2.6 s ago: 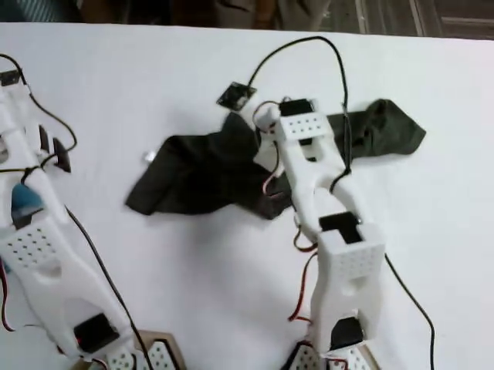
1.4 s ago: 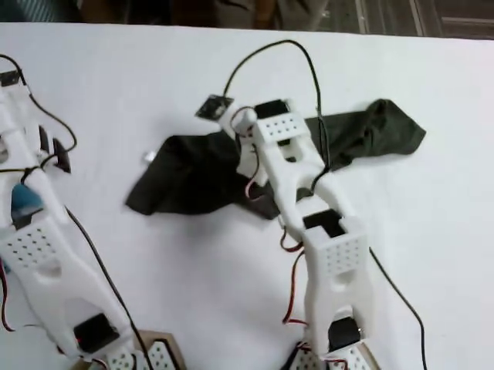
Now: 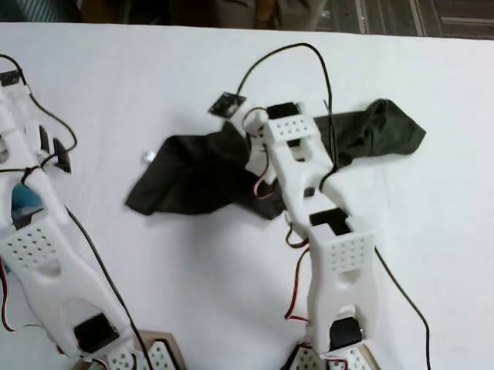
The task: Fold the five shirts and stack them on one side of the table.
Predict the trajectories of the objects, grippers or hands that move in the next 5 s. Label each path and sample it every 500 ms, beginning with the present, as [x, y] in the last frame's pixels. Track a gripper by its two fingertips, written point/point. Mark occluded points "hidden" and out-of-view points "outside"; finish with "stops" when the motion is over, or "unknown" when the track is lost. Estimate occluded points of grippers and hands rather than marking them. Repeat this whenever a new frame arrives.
left gripper: [69, 172]/[48, 154] [69, 172]/[48, 154] [69, 172]/[48, 154] [69, 172]/[48, 154] [69, 172]/[48, 154] [69, 172]/[48, 154] [69, 172]/[48, 154] [84, 174]/[63, 156] stops
right gripper: [269, 194]/[292, 180] [266, 193]/[287, 179] [266, 193]/[285, 182] [270, 189]/[285, 180] [272, 189]/[284, 182] [273, 190]/[282, 184] [276, 173]/[283, 169] [283, 166]/[291, 161] [257, 214]/[269, 207] [257, 208]/[271, 199] [256, 202]/[274, 190]

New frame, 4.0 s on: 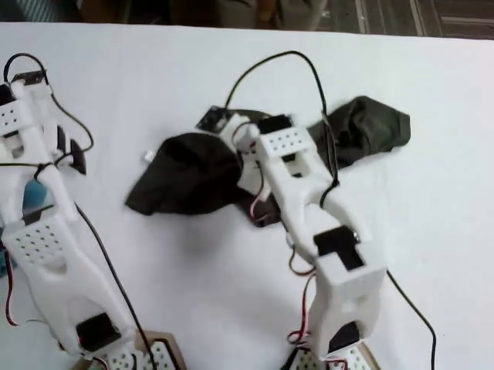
dark green printed T-shirt: [263, 161] [263, 161] [263, 161] [263, 162] [263, 163] [263, 163] [263, 163] [266, 161] [289, 166] [293, 167] [296, 165]
left gripper: [84, 174]/[63, 156] [84, 175]/[64, 157] [85, 175]/[64, 157] [85, 175]/[64, 157] [85, 175]/[64, 157] [85, 175]/[64, 157] [84, 175]/[63, 157] [91, 174]/[70, 157] [146, 188]/[118, 170] [192, 220]/[164, 199] [205, 217]/[185, 203]
right gripper: [257, 214]/[269, 207] [257, 208]/[271, 199] [256, 202]/[274, 190] [252, 213]/[271, 202] [247, 229]/[268, 219] [253, 232]/[263, 226] [256, 225]/[264, 220] [301, 179]/[309, 175] [403, 120]/[410, 121] [420, 107]/[426, 109] [415, 109]/[421, 112]

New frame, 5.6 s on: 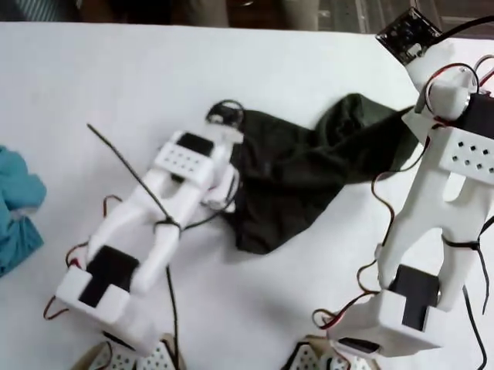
dark green printed T-shirt: [297, 166] [295, 167] [293, 167] [292, 166] [290, 164] [288, 163] [289, 157] [292, 153] stops
left gripper: [225, 216]/[207, 208] [225, 235]/[211, 227] [214, 232]/[207, 227] [205, 228]/[198, 224] [195, 225]/[189, 220] [186, 221]/[180, 217] [188, 206]/[182, 202] [180, 159]/[165, 152] [186, 163]/[164, 148] [203, 211]/[180, 191] [226, 215]/[204, 203]
right gripper: [412, 111]/[418, 113] [407, 110]/[413, 113] [399, 109]/[405, 112] [399, 111]/[405, 113] stops

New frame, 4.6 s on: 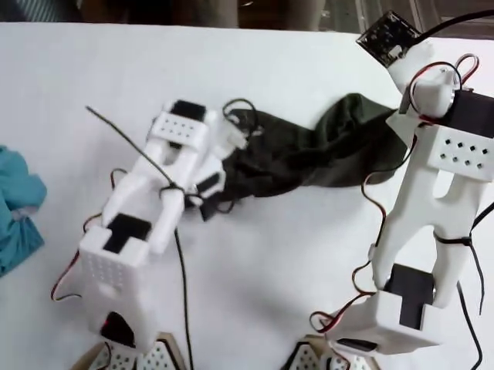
dark green printed T-shirt: [291, 156] [293, 156] [297, 152] [304, 148] [302, 144] [301, 137] [289, 134] [261, 135] [270, 129] [286, 127] [302, 146]
left gripper: [206, 220]/[183, 200] [232, 214]/[209, 203] [225, 196]/[203, 186] [205, 174]/[199, 169] [201, 154]/[194, 149] [189, 129]/[183, 125] [164, 103]/[157, 100] [118, 76]/[111, 73] [115, 96]/[108, 93] [108, 117]/[101, 113] [90, 126]/[83, 122]
right gripper: [398, 114]/[404, 116] [398, 114]/[404, 116] [398, 114]/[404, 116] [398, 114]/[404, 116] [401, 114]/[408, 116] [421, 112]/[427, 114] [433, 98]/[440, 101] [433, 68]/[441, 69] [440, 28]/[450, 30] [468, 19]/[479, 22] [480, 29]/[490, 31]

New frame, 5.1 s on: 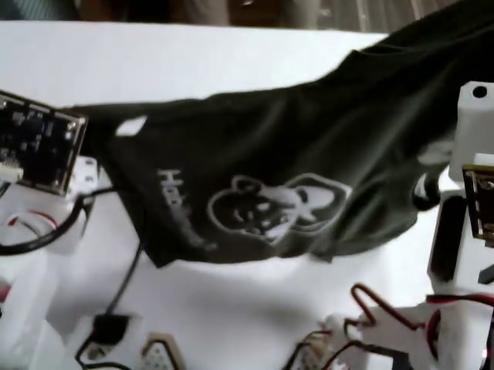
dark green printed T-shirt: [305, 150] [313, 148] [316, 157] [315, 174] [288, 151] [280, 155] [280, 170] [279, 178] [277, 184] stops
left gripper: [86, 127]/[79, 123] [88, 134]/[81, 130] [92, 138]/[85, 134] [98, 140]/[91, 136] [132, 97]/[125, 93] [159, 107]/[153, 103] [178, 142]/[171, 138] [178, 174]/[171, 170] [176, 197]/[169, 193] [173, 212]/[167, 208] [172, 219]/[166, 215]
right gripper: [481, 31]/[491, 33] [480, 40]/[491, 42] [476, 40]/[487, 42] [468, 34]/[480, 35] [427, 10]/[436, 11] [398, 19]/[406, 21] [384, 52]/[391, 53] [378, 79]/[386, 80] [368, 123]/[376, 125] [373, 167]/[380, 169] [387, 180]/[394, 183]

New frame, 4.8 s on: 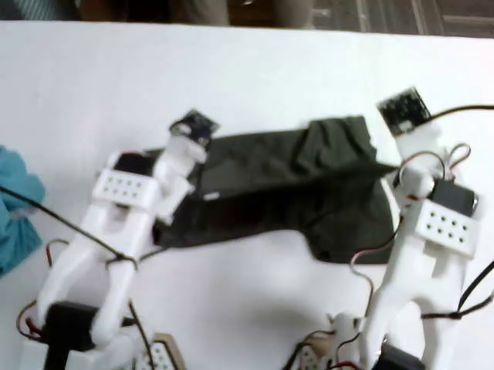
left gripper: [172, 214]/[166, 210] [173, 228]/[166, 224] [171, 244]/[164, 240] [168, 245]/[162, 241] [168, 249]/[161, 245] [172, 259]/[161, 250] [174, 266]/[159, 254] [152, 248]/[135, 234] [151, 246]/[133, 233] [161, 252]/[144, 237] [167, 236]/[147, 218]
right gripper: [394, 169]/[401, 171] [377, 198]/[384, 200] [367, 215]/[374, 217] [381, 220]/[388, 222] [377, 232]/[384, 234] [366, 245]/[380, 247] [365, 247]/[383, 250] [366, 247]/[384, 250] [375, 227]/[396, 233] [370, 218]/[390, 223] [366, 200]/[386, 202]

